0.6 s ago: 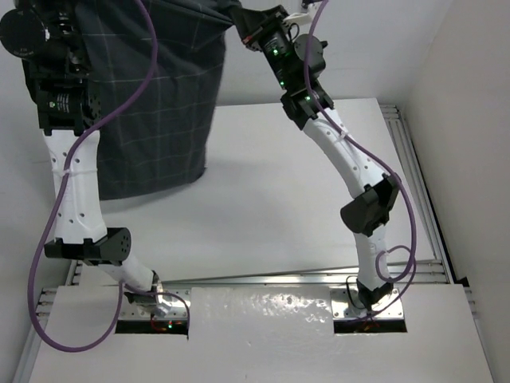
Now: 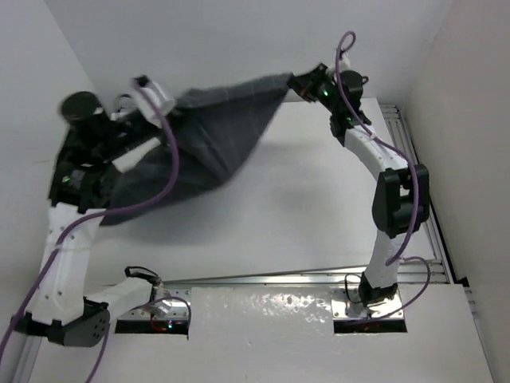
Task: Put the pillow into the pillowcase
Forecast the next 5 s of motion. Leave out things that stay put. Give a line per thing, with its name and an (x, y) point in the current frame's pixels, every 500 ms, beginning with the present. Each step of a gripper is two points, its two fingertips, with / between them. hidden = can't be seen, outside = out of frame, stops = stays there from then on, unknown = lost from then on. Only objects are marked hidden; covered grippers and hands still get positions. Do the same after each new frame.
dark gray checked pillowcase with pillow: (191, 148) (215, 167) (240, 185) (249, 191) (250, 191) (261, 194) (263, 195) (264, 195) (264, 194) (265, 190) (266, 187)
robot's left gripper: (196, 104)/(197, 106) (267, 202)/(269, 233) (168, 130)/(191, 137) (154, 196)/(178, 198) (165, 199)/(168, 199) (162, 189)/(163, 189) (156, 172)/(158, 173) (157, 146)/(171, 146) (174, 152)/(178, 152) (178, 137)/(179, 137) (166, 134)/(179, 133)
robot's right gripper: (289, 79)/(290, 79) (338, 109)/(341, 111) (341, 127)/(363, 138) (327, 207)/(350, 220) (333, 238)/(333, 238) (386, 225)/(386, 225) (381, 215)/(405, 234) (335, 151)/(358, 163) (334, 143)/(342, 149) (348, 144)/(351, 146) (348, 136)/(368, 150)

